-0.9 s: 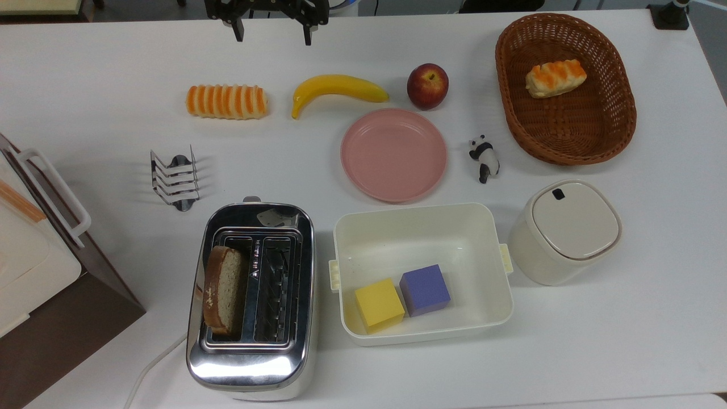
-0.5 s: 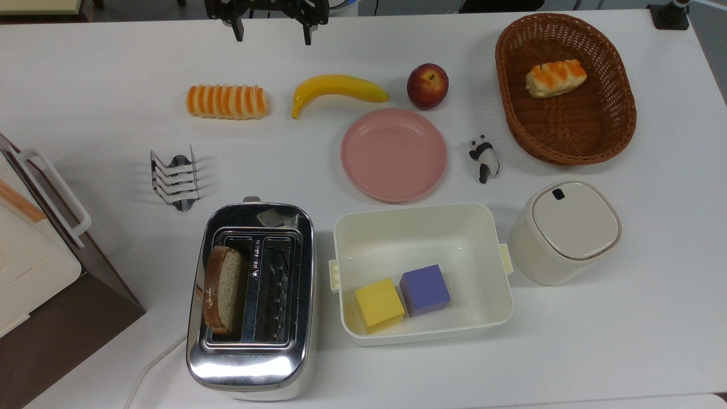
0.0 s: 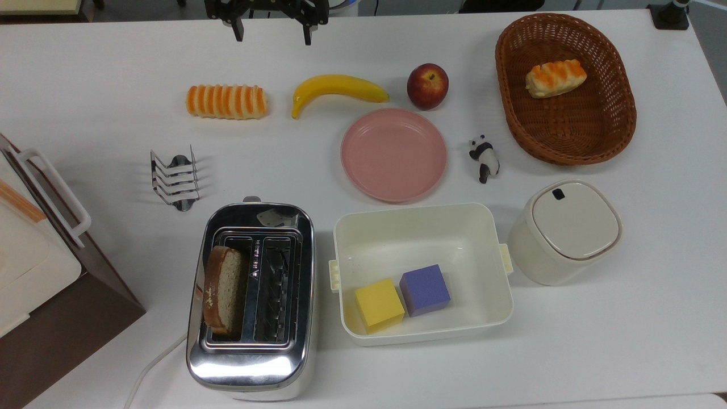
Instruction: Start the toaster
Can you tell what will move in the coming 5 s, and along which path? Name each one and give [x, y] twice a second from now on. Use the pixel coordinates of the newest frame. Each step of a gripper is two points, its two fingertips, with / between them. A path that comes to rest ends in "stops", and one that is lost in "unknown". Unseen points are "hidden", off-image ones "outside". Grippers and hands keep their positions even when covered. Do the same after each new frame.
gripper: [244, 38]/[306, 41] [244, 40]/[306, 43] [244, 41]/[306, 43] [244, 41]/[306, 43] [260, 48]/[289, 46] [268, 74]/[268, 74] [242, 142]/[243, 142] [240, 189]/[241, 189] [248, 208]/[249, 208] [257, 216]/[257, 216] [253, 190]/[255, 190]

